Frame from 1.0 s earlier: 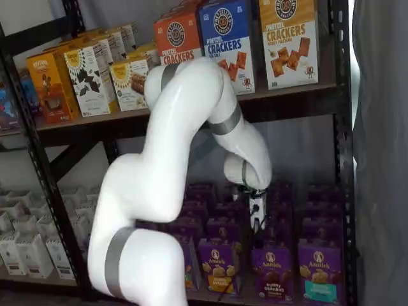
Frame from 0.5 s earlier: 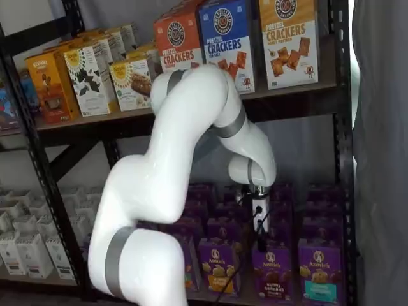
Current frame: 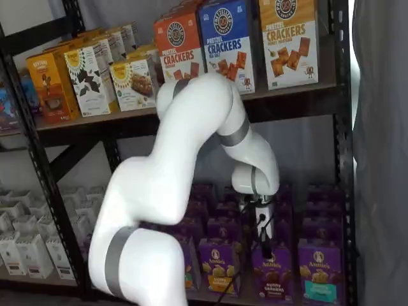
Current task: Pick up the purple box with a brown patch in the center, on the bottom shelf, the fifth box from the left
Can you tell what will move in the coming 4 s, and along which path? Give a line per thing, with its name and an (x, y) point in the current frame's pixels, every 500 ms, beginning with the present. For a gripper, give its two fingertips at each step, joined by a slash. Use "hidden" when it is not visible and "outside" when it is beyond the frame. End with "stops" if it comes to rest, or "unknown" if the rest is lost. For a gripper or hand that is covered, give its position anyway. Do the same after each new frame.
purple Annie's box with brown patch: (273, 273) (273, 273) (273, 273) (273, 273) (273, 273) (273, 273) (272, 272) (265, 272) (257, 273)
gripper: (267, 255)/(269, 235) (268, 262)/(270, 241) (268, 266)/(269, 245) (268, 265)/(269, 250) (267, 265)/(268, 252) (267, 263)/(268, 253) (266, 262)/(266, 255) (259, 260)/(260, 252) (251, 259)/(252, 252)

